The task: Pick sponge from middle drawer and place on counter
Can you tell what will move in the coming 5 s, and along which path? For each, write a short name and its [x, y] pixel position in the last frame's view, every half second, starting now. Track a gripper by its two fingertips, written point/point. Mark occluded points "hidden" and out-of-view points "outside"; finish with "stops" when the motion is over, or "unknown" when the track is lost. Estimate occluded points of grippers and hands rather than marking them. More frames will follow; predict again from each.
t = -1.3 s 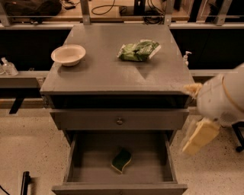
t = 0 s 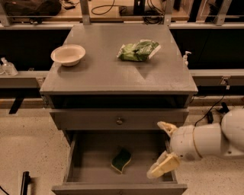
white gripper with yellow fingers: [158, 124]/[149, 176] [152, 129]/[142, 179] [146, 134]/[136, 181] [140, 140]/[128, 184] [138, 143]/[124, 183] [138, 143]/[121, 179] [136, 142]/[120, 176] [135, 141]/[118, 172] [133, 141]/[116, 171] [130, 142]/[114, 173] [128, 143]/[112, 174]

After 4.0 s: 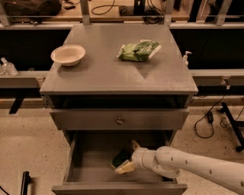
green and yellow sponge: [122, 161] [122, 161] [122, 161] [120, 164] [119, 166] [118, 169] [117, 171] stops
white gripper with yellow fingers: [133, 141]/[116, 171] [130, 142]/[114, 173] [128, 143]/[112, 174] [122, 149]/[113, 167] [120, 152]/[114, 165] [122, 152]/[115, 166] [123, 152]/[116, 168] [131, 143]/[117, 175] [131, 142]/[118, 176] [128, 142]/[118, 177] [124, 144]/[116, 172]

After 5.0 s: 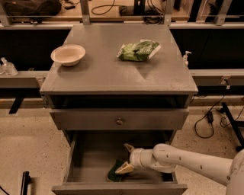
green and yellow sponge: [117, 171] [117, 169] [117, 166] [117, 166] [117, 166] [120, 165] [125, 161] [125, 158] [122, 161] stops
white gripper with yellow fingers: [124, 144]/[116, 172] [121, 149]/[115, 170] [119, 150]/[114, 166] [118, 153]/[114, 166] [118, 154]/[114, 166] [121, 155]/[120, 159] [131, 149]/[131, 151] [141, 142]/[140, 144] [138, 144]/[136, 147] [133, 147]/[131, 152] [132, 143]/[124, 164]

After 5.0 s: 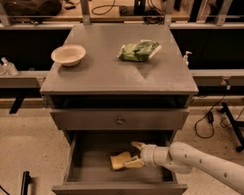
green and yellow sponge: [122, 161] [122, 161] [122, 161] [122, 161] [122, 160] [123, 158] [129, 159] [140, 159] [154, 149] [169, 134] [186, 113]
white gripper with yellow fingers: [132, 143]/[124, 164] [133, 141]/[121, 172] [133, 141]/[120, 174] [131, 143]/[119, 172] [128, 147]/[119, 168] [127, 149]/[121, 165] [133, 149]/[128, 165] [143, 147]/[140, 166] [157, 135]/[156, 158] [171, 119]/[172, 142] [188, 97]/[191, 120]

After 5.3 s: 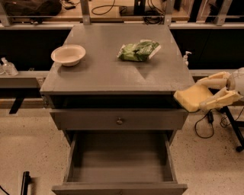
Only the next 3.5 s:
green and yellow sponge: [194, 98] [189, 94] [177, 86] [163, 76] [155, 70] [156, 69] [156, 66] [157, 69]
white gripper with yellow fingers: [197, 82]/[200, 106] [192, 79]/[194, 102] [181, 72]/[180, 92] [167, 64]/[164, 81] [159, 61]/[154, 76] [160, 58]/[154, 75] [162, 53]/[153, 73] [180, 41]/[168, 72]

